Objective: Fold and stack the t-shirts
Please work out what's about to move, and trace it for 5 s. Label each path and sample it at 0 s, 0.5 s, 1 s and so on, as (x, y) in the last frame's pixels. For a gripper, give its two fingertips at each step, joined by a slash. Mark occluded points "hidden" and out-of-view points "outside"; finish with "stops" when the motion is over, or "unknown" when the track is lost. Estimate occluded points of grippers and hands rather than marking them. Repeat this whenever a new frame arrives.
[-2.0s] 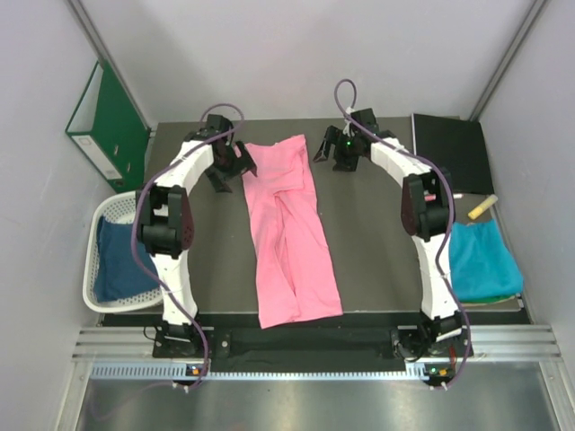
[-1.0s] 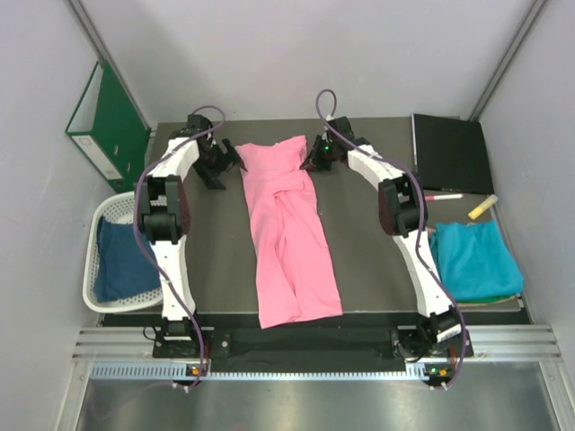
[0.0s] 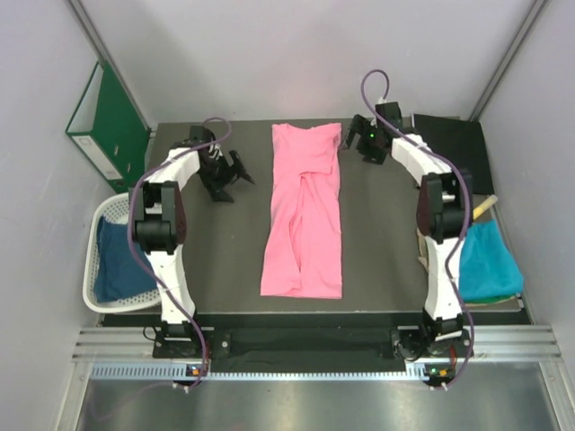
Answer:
robot's left gripper: (234, 200)/(254, 183) (235, 209)/(256, 193) (229, 214)/(251, 196) (229, 221)/(251, 202) (228, 221)/(250, 202) (227, 224)/(249, 205) (227, 229)/(249, 209) (238, 239)/(262, 223) (251, 291)/(272, 281) (263, 293)/(277, 286) (274, 286)/(274, 286)
robot's right gripper: (339, 148)/(362, 159) (310, 229)/(329, 229) (297, 268)/(309, 268) (290, 271)/(298, 271) (296, 278)/(302, 278) (299, 284)/(299, 284) (299, 284)/(299, 284) (295, 281)/(322, 276) (345, 290)/(369, 295) (333, 287)/(350, 293) (335, 296)/(336, 296)

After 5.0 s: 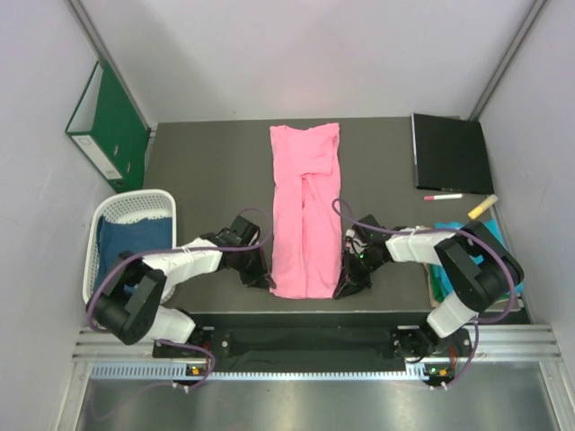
pink t-shirt: (306, 213) (306, 194) (306, 183) (306, 180) (306, 180) (306, 180) (306, 181) (302, 196) (300, 196) (298, 191) (294, 187)
robot's left gripper: (274, 287)/(274, 287) (277, 251)/(277, 251) (279, 206)/(279, 206) (272, 197)/(296, 186) (258, 223)/(282, 211) (271, 224)/(280, 219) (281, 227)/(281, 227) (271, 238)/(271, 238) (270, 252)/(270, 252) (273, 192)/(273, 192) (268, 168)/(268, 168)
robot's right gripper: (335, 296)/(335, 296) (333, 256)/(333, 256) (337, 205)/(337, 205) (328, 189)/(349, 193) (339, 207)/(360, 214) (330, 220)/(346, 228) (335, 227)/(335, 228) (341, 237)/(342, 238) (345, 245)/(346, 245) (328, 181)/(330, 181) (319, 167)/(320, 167)

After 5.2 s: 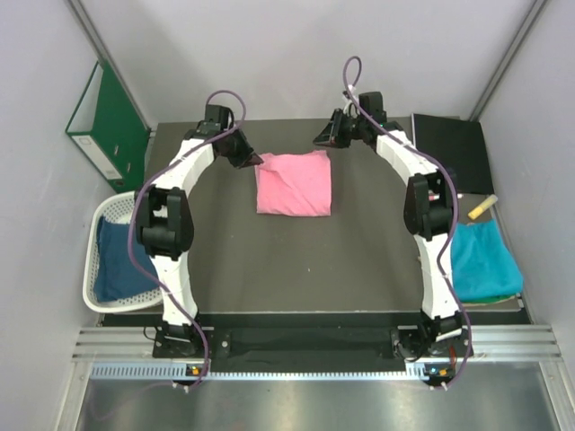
robot's left gripper: (261, 162)/(261, 162) (252, 163)/(268, 145) (245, 175)/(263, 157) (250, 173)/(263, 160) (259, 166)/(263, 161) (262, 163)/(262, 163) (262, 159)/(262, 159) (254, 163)/(266, 144) (239, 143)/(260, 127) (305, 202)/(330, 198) (297, 218)/(323, 213)
robot's right gripper: (314, 142)/(316, 143) (318, 137)/(335, 148) (332, 151)/(352, 161) (325, 168)/(334, 174) (315, 162)/(319, 165) (317, 166)/(317, 166) (326, 149)/(326, 149) (327, 150)/(331, 153) (353, 127)/(380, 136) (399, 198)/(431, 206) (407, 256)/(441, 261)

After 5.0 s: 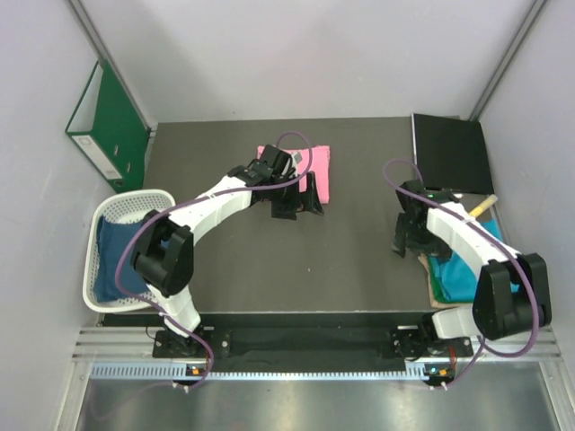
stack of folded teal, green and tan t-shirts: (473, 262) (473, 262) (473, 262) (459, 256) (408, 235) (389, 229) stops
robot's left gripper: (297, 218)/(323, 213) (300, 219)/(325, 215) (294, 213)/(318, 207) (282, 207)/(305, 201) (278, 205)/(301, 198) (254, 189)/(277, 180) (250, 187)/(268, 180) (258, 187)/(268, 182) (265, 186)/(265, 186) stops
robot's right gripper: (407, 256)/(441, 262) (412, 265)/(435, 259) (430, 267)/(434, 265) (425, 258)/(425, 258) (370, 231)/(370, 231) (338, 230)/(343, 228) (332, 184)/(354, 186) (319, 171)/(344, 178) (315, 182)/(336, 192) (309, 168)/(323, 178) (308, 179)/(310, 180)

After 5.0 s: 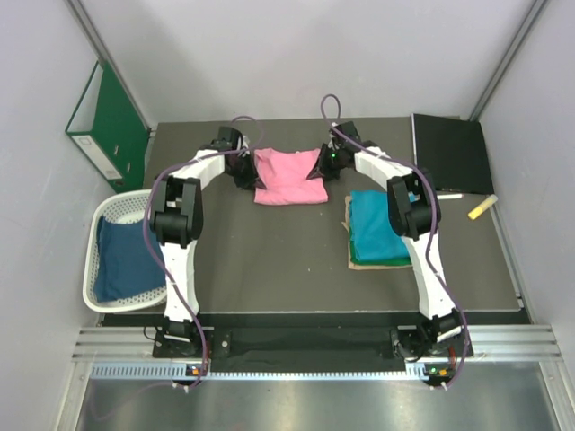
pink t-shirt: (290, 177) (303, 187) (324, 188) (346, 201) (365, 221) (384, 227) (390, 228) (391, 229) (391, 227) (390, 224) (389, 222)
robot's left gripper: (264, 189)/(265, 189) (232, 179)/(256, 167) (220, 181)/(243, 168) (223, 193)/(245, 180) (224, 194)/(247, 181) (227, 198)/(249, 185) (250, 202)/(273, 192) (274, 205)/(297, 197) (284, 199)/(308, 193) (281, 205)/(305, 198) (277, 208)/(301, 201)
robot's right gripper: (309, 180)/(310, 180) (317, 187)/(319, 187) (327, 172)/(329, 172) (342, 168)/(344, 168) (394, 217)/(396, 217) (408, 209)/(410, 210) (416, 229)/(420, 231) (431, 195)/(464, 208) (396, 216)/(396, 216) (382, 217)/(382, 217) (384, 193)/(384, 193)

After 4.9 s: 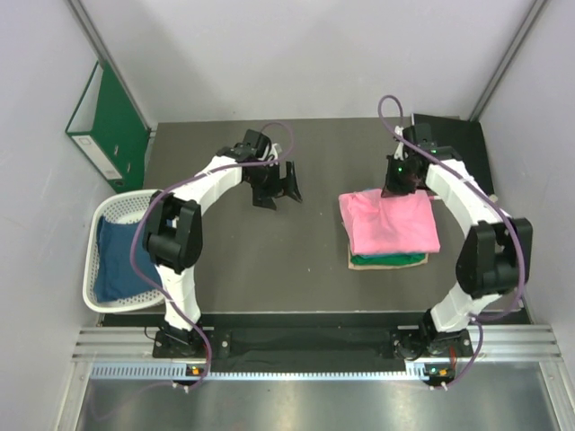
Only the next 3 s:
pink t-shirt: (389, 222) (389, 222) (391, 223) (403, 228) (438, 238) (469, 247) (475, 251)
stack of folded teal, green and tan t-shirts: (387, 229) (387, 229) (387, 229) (395, 232) (428, 241) (458, 251) (464, 254)
robot's right gripper: (383, 195)/(383, 195) (341, 205)/(341, 205) (341, 227)/(341, 227) (351, 237)/(351, 237) (393, 242)/(393, 242) (426, 254)/(426, 254) (429, 247)/(429, 247)

